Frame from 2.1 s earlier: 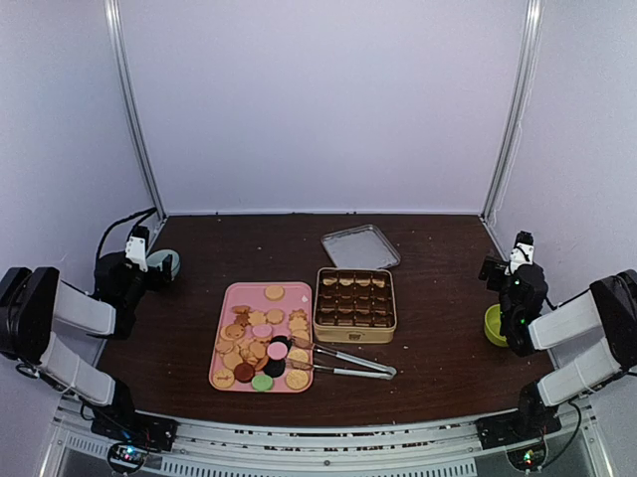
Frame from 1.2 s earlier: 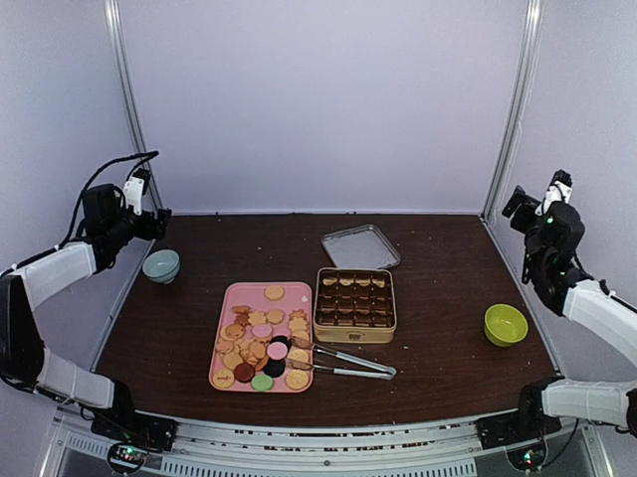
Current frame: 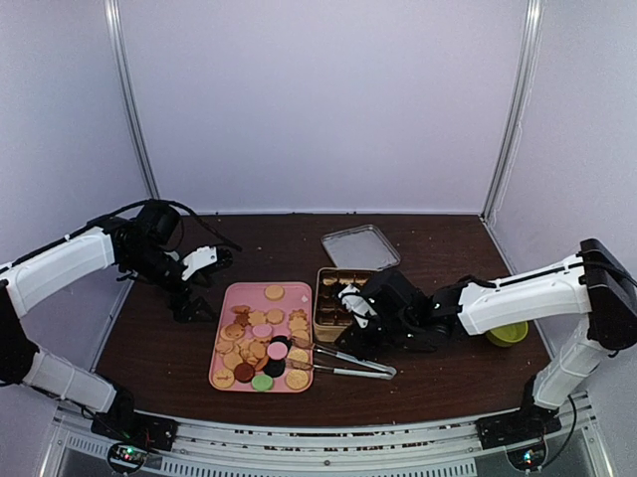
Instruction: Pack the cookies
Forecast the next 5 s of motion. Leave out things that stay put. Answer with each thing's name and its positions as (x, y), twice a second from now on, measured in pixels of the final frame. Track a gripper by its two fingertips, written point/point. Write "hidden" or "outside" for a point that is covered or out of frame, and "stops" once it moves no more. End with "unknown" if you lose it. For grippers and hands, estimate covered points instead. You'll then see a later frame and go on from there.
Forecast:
white-handled metal tongs: (341, 362) (341, 362) (341, 364) (339, 365) (313, 342) (292, 332) (291, 321) (296, 295) (300, 269) (308, 235) (311, 217)
robot's left gripper: (213, 285)/(217, 319) (218, 286)/(221, 320) (220, 288)/(220, 323) (224, 288)/(222, 324) (232, 286)/(222, 322) (237, 303)/(230, 328) (239, 313)/(236, 325) (236, 329)/(235, 329) (237, 296)/(236, 296) (254, 261)/(253, 261) (253, 251)/(252, 251)
robot's right gripper: (336, 345)/(350, 331) (334, 360)/(347, 345) (341, 367)/(347, 359) (344, 366)/(344, 365) (317, 332)/(318, 331) (305, 339)/(305, 338) (294, 331)/(295, 330) (279, 333)/(297, 310) (341, 263)/(363, 248) (334, 258)/(341, 247) (318, 217)/(319, 213)

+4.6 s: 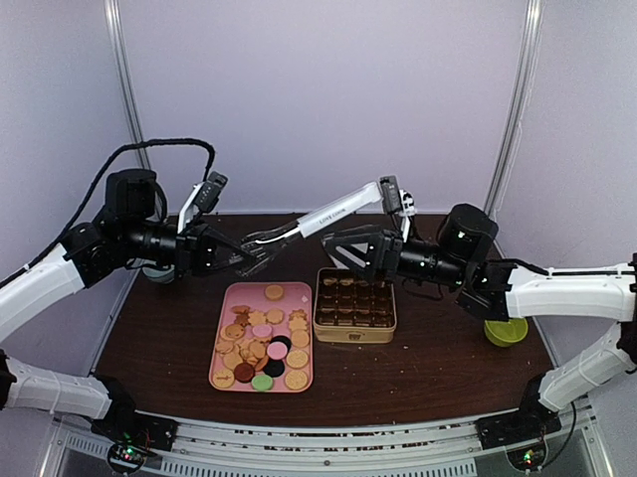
white-handled metal tongs: (311, 225) (312, 215) (312, 216) (311, 220) (311, 220) (311, 220) (302, 235) (286, 274) (275, 295) (266, 306) (260, 313)
robot's left gripper: (253, 258)/(253, 258) (253, 249)/(253, 249) (251, 249)/(251, 250) (249, 254)/(249, 255) (249, 251)/(249, 251) (249, 253)/(249, 253) (240, 234)/(232, 246) (195, 238)/(204, 252) (186, 264)/(195, 280) (186, 267)/(194, 285) (187, 269)/(193, 286)
robot's right gripper: (326, 248)/(332, 239) (323, 211)/(322, 208) (332, 212)/(327, 208) (321, 203)/(313, 202) (322, 211)/(314, 210) (324, 205)/(320, 204) (310, 221)/(311, 219) (278, 268)/(287, 261) (263, 303)/(274, 294) (250, 307)/(262, 297) (246, 321)/(258, 310)

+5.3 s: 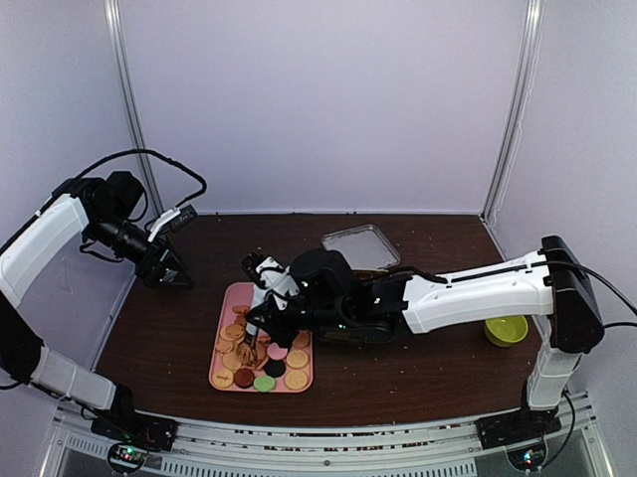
white-handled metal tongs: (258, 315) (260, 309) (322, 236) (341, 236) (340, 240) (342, 234) (341, 239) (339, 238) (339, 237) (342, 235) (344, 232)
tan flower cookie: (249, 358) (251, 353) (299, 277) (326, 276) (328, 278) (329, 272) (329, 278) stops
robot's right gripper: (247, 318)/(252, 313) (251, 305)/(257, 300) (317, 228)/(324, 225) (339, 227)/(346, 225) (337, 234)/(344, 231) (339, 226)/(346, 223) (335, 234)/(342, 231) (332, 233)/(341, 229) (329, 232)/(341, 226) (330, 222)/(338, 218) (331, 218)/(340, 214)

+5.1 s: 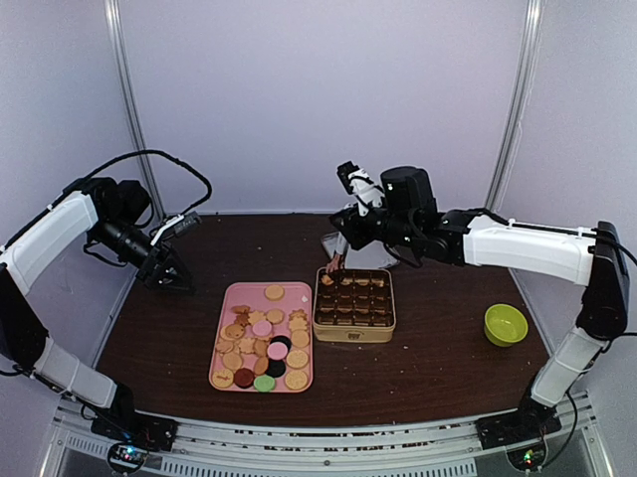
white-handled metal tongs: (344, 231) (305, 261) (270, 290) (256, 306) (257, 310) (256, 305) (251, 290) (248, 275) (250, 279) (251, 272) (251, 265)
robot's left gripper: (193, 280)/(194, 291) (193, 279)/(194, 291) (191, 280)/(193, 292) (191, 281)/(193, 293) (191, 281)/(192, 294) (190, 282)/(192, 294) (199, 285)/(196, 296) (215, 301)/(207, 313) (224, 307)/(218, 318) (231, 303)/(223, 309) (230, 305)/(225, 307)
robot's right gripper: (331, 219)/(339, 215) (309, 233)/(317, 227) (250, 277)/(257, 270) (235, 290)/(246, 281) (233, 287)/(243, 279) (234, 285)/(242, 278) (240, 246)/(249, 242) (240, 229)/(251, 227) (242, 226)/(252, 224) (247, 216)/(257, 216) (250, 206)/(260, 207)

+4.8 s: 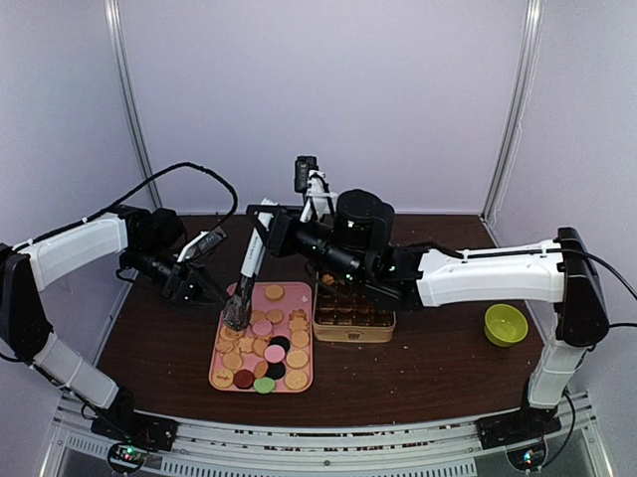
white-handled metal tongs: (252, 265) (251, 264) (247, 259) (247, 259) (246, 260) (245, 262) (244, 264) (242, 264) (245, 264) (263, 278) (252, 299)
robot's left gripper: (231, 302)/(224, 307) (228, 309)/(227, 309) (230, 310)/(223, 312) (226, 309)/(226, 309) (222, 307)/(222, 308) (221, 310)/(220, 310) (219, 310)/(219, 311) (217, 311)/(217, 312) (218, 310)/(215, 312) (203, 287)/(200, 303) (175, 263)/(185, 285)
robot's right gripper: (250, 209)/(259, 209) (251, 203)/(260, 205) (249, 199)/(258, 201) (249, 202)/(269, 207) (260, 236)/(271, 236) (254, 234)/(262, 231) (252, 247)/(257, 244) (244, 248)/(247, 247) (245, 246)/(247, 245) (257, 259)/(266, 253) (238, 296)/(248, 287)

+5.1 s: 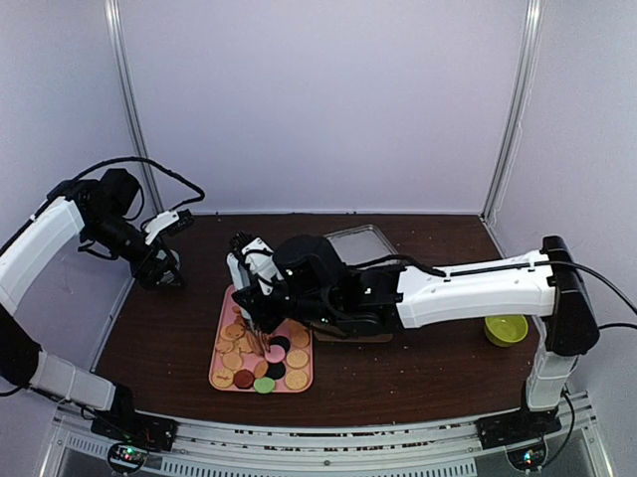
white-handled metal tongs: (248, 304) (237, 302) (233, 308) (245, 318) (251, 321) (276, 303) (320, 270) (365, 238) (361, 240) (358, 243) (355, 235)
tan flower cookie: (246, 345) (246, 345) (246, 345) hidden hidden hidden hidden (350, 263) (347, 267) stops
robot's left gripper: (175, 264)/(185, 286) (179, 267)/(190, 286) (180, 270)/(192, 288) (182, 270)/(193, 288) (183, 270)/(194, 287) (185, 271)/(195, 287) stops
robot's right gripper: (235, 296)/(246, 287) (224, 293)/(235, 284) (219, 306)/(233, 295) (236, 326)/(249, 314) (242, 317)/(250, 310) (245, 308)/(253, 301) (293, 245)/(302, 240) (359, 232)/(367, 229) (354, 236)/(363, 232) (351, 241)/(359, 237) (347, 235)/(354, 229)

